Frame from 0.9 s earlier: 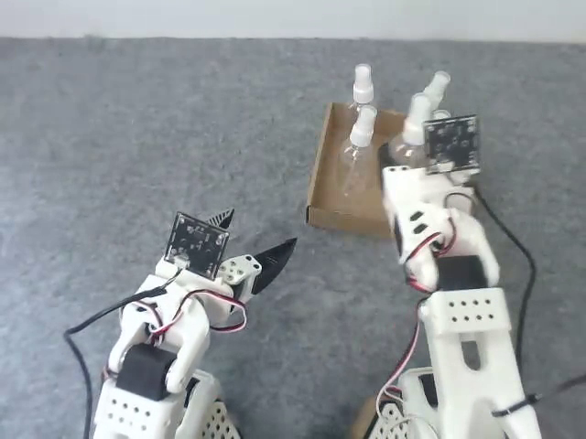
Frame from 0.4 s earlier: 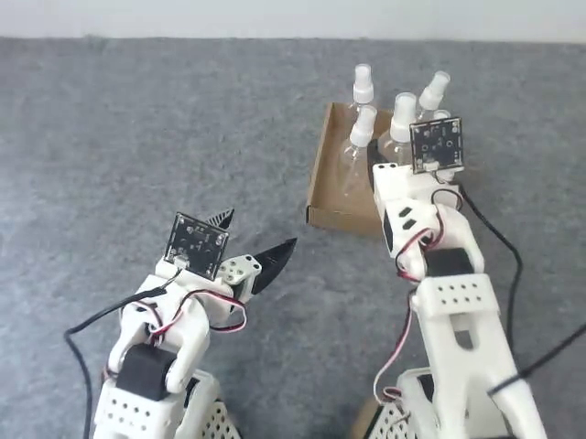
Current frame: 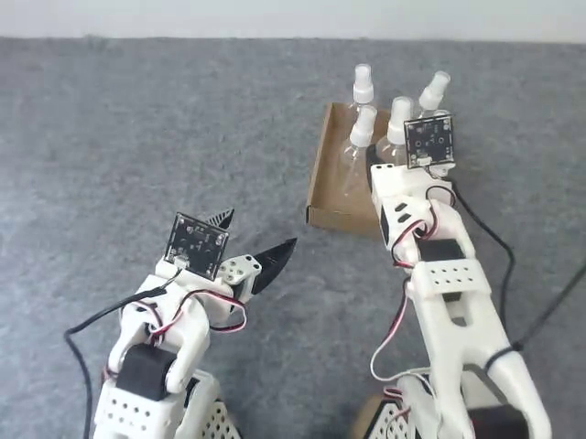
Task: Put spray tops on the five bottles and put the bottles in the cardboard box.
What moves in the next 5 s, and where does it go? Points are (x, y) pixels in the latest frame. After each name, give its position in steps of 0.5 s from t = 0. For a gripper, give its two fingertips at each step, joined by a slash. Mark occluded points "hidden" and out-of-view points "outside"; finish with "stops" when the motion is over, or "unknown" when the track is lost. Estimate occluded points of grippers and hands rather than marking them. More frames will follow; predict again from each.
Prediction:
clear spray bottle: (395, 146) (390, 154) (388, 163) (392, 166) (396, 168) (396, 174) (398, 179) (404, 184) stops
left gripper: (233, 209)/(297, 238) (233, 209)/(297, 238) (233, 209)/(297, 238) (233, 209)/(297, 238) (233, 209)/(297, 238) (233, 209)/(297, 238) (233, 209)/(297, 238) (233, 209)/(297, 238) (233, 209)/(297, 238) (233, 209)/(297, 238) (181, 216)/(247, 230)
right gripper: (372, 145)/(416, 143) (369, 155)/(410, 152) (368, 164)/(408, 161) (371, 167)/(411, 164) (374, 171)/(413, 167) (374, 176)/(414, 173) (375, 176)/(419, 174) (377, 175)/(429, 171) (383, 171)/(443, 166) (393, 164)/(461, 158) (400, 197)/(462, 189)

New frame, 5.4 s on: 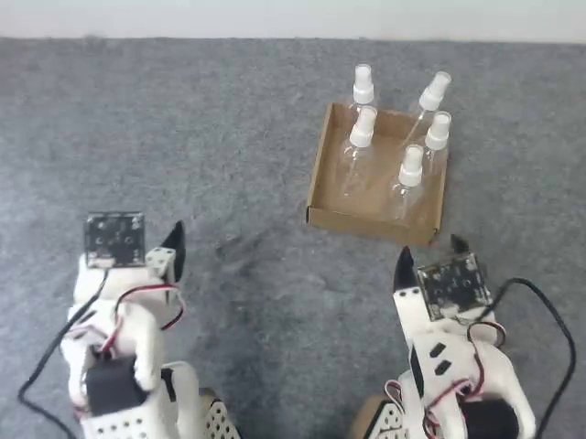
left gripper: (112, 225)/(180, 220) (122, 252)/(164, 250) (132, 279)/(147, 279) (138, 288)/(147, 288) stops
right gripper: (406, 245)/(454, 234) (426, 267)/(457, 260) (446, 288)/(459, 287) (447, 297)/(456, 295) stops

